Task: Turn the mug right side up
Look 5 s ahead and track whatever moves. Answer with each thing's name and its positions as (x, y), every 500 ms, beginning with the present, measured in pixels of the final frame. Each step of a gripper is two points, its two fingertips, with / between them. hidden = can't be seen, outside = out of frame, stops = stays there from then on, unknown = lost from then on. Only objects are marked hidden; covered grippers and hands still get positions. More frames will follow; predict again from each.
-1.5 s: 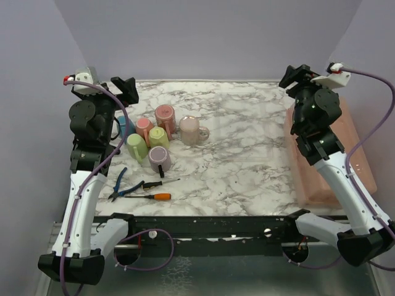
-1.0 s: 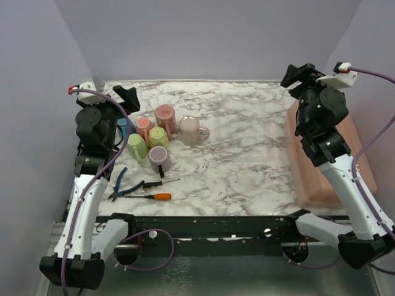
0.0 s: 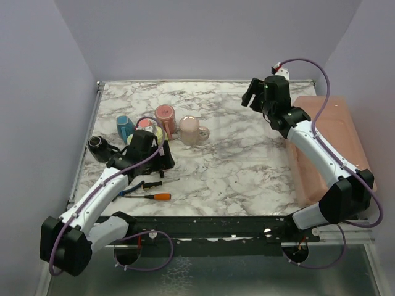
lilac mug with black handle: (160, 159) (160, 159) (160, 159) (163, 157) (170, 151) (180, 112) (201, 71) (224, 53) (235, 46) (236, 51) (233, 48)
robot's left gripper: (155, 166)/(174, 163) (155, 172)/(168, 169) (158, 169)/(165, 167) (161, 167)/(162, 167) (169, 162)/(170, 162) (175, 122)/(176, 122) (198, 86)/(199, 87) (220, 68)/(221, 68) (228, 64)/(228, 65) (229, 69)/(229, 70) (227, 68)/(228, 69)
robot's right gripper: (244, 97)/(260, 102) (245, 101)/(261, 105) (246, 102)/(261, 107) (247, 104)/(263, 109) (249, 108)/(265, 113) (247, 97)/(263, 103) (242, 84)/(250, 85) (235, 93)/(232, 86) (233, 81)/(228, 75) (231, 74)/(228, 71) (230, 70)/(229, 70)

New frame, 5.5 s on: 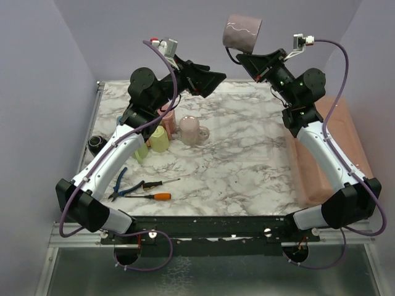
lilac mug with black handle: (242, 35) (245, 61) (249, 86) (251, 103) (253, 101) stops
robot's left gripper: (210, 67)/(225, 74) (186, 82)/(207, 83) (181, 90)/(203, 92) (180, 97)/(202, 99) (182, 99)/(203, 100) (184, 102)/(205, 103) (183, 115)/(203, 115) (186, 133)/(200, 130) (188, 135)/(200, 131) (184, 138)/(199, 134) (185, 145)/(200, 142)
robot's right gripper: (239, 55)/(240, 55) (252, 79)/(254, 80) (255, 103)/(256, 103) (256, 111)/(257, 111) (259, 109)/(259, 108) (255, 105)/(264, 103) (255, 100)/(268, 96) (223, 113)/(231, 112) (205, 132)/(212, 132) (200, 143)/(208, 142) (214, 132)/(224, 131)

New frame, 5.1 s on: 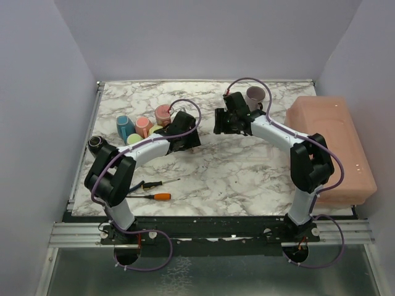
pale pink pearly mug: (187, 134) (186, 133) (186, 131) (186, 131) (191, 118) (203, 83) (217, 57) (230, 43) (232, 40) (229, 39) (223, 40)
robot's left gripper: (185, 146)/(198, 143) (183, 146)/(192, 145) (186, 145)/(190, 145) (185, 144)/(188, 143) (187, 130)/(190, 130) (196, 92)/(199, 93) (211, 65)/(214, 67) (219, 56)/(221, 58) (220, 55)/(222, 58) (219, 56)/(220, 58) (211, 54)/(221, 66)
robot's right gripper: (215, 132)/(225, 131) (216, 133)/(227, 133) (216, 133)/(226, 133) (218, 132)/(227, 132) (225, 114)/(234, 115) (235, 90)/(244, 91) (232, 90)/(237, 82) (231, 81)/(229, 72) (228, 69)/(225, 60) (223, 63)/(222, 62) (222, 61)/(222, 60)

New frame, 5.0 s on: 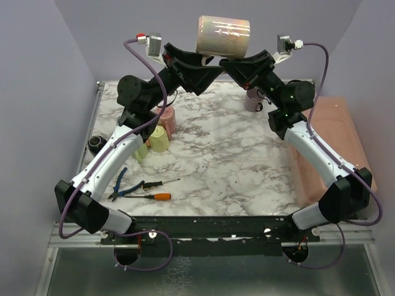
pale pink pearly mug: (223, 38) (222, 63) (220, 85) hidden hidden hidden (230, 98) stops
robot's left gripper: (213, 54)/(221, 65) (183, 78)/(204, 79) (170, 87)/(192, 86) (169, 92)/(192, 91) (169, 93)/(192, 92) (171, 97)/(193, 96) (171, 97)/(193, 96) (167, 99)/(189, 97) (161, 115)/(181, 113) (165, 125)/(176, 123) (165, 125)/(175, 123)
robot's right gripper: (221, 61)/(221, 60) (226, 63)/(229, 62) (224, 96)/(227, 95) (226, 101)/(228, 101) (228, 102)/(230, 102) (221, 101)/(230, 103) (214, 102)/(224, 106) (215, 95)/(226, 101) (221, 98)/(233, 102) (223, 106)/(235, 110) (225, 108)/(238, 112)

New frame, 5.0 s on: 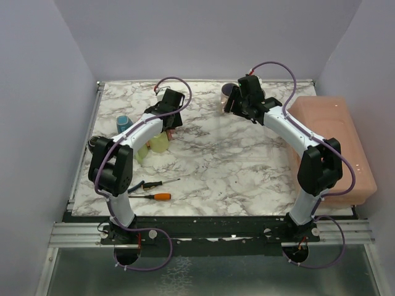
pink patterned mug: (166, 120) (167, 120) (167, 120) (171, 119) (182, 115) (188, 110) (196, 88) (204, 64) (210, 55) (215, 51) (220, 50)
robot's left gripper: (165, 125)/(175, 123) (168, 127)/(174, 126) (170, 127)/(172, 126) (173, 125)/(176, 124) (179, 121)/(182, 121) (183, 116)/(186, 116) (190, 96)/(192, 96) (196, 73)/(198, 73) (210, 67)/(211, 67) (211, 63)/(212, 64) (206, 63)/(212, 65)
robot's right gripper: (225, 108)/(238, 112) (226, 109)/(238, 112) (226, 109)/(238, 112) (226, 108)/(238, 112) (222, 112)/(233, 115) (215, 109)/(224, 111) (211, 102)/(219, 103) (210, 92)/(214, 90) (209, 79)/(209, 77) (213, 73)/(212, 73) (213, 74)/(213, 74)

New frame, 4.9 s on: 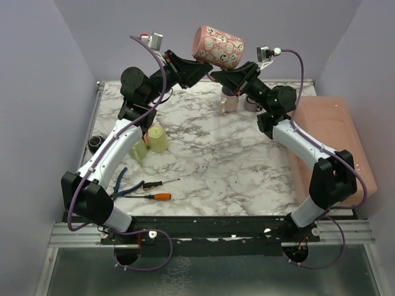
pink patterned mug: (218, 48) (226, 54) (240, 81) (251, 99) (245, 114) (241, 120) (236, 117) stops
robot's left gripper: (209, 63)/(211, 64) (192, 66)/(207, 64) (182, 77)/(200, 73) (178, 81)/(198, 78) (176, 85)/(196, 82) (173, 87)/(193, 83) (172, 87)/(192, 83) (170, 88)/(191, 85) (158, 95)/(180, 90) (134, 124)/(152, 117) (127, 157)/(137, 152)
robot's right gripper: (212, 73)/(212, 73) (222, 73)/(223, 73) (242, 92)/(245, 92) (252, 108)/(255, 108) (242, 124)/(245, 125) (239, 123)/(241, 124) (226, 118)/(234, 122) (217, 118)/(224, 123) (219, 117)/(232, 125) (227, 111)/(240, 118) (229, 111)/(241, 118)

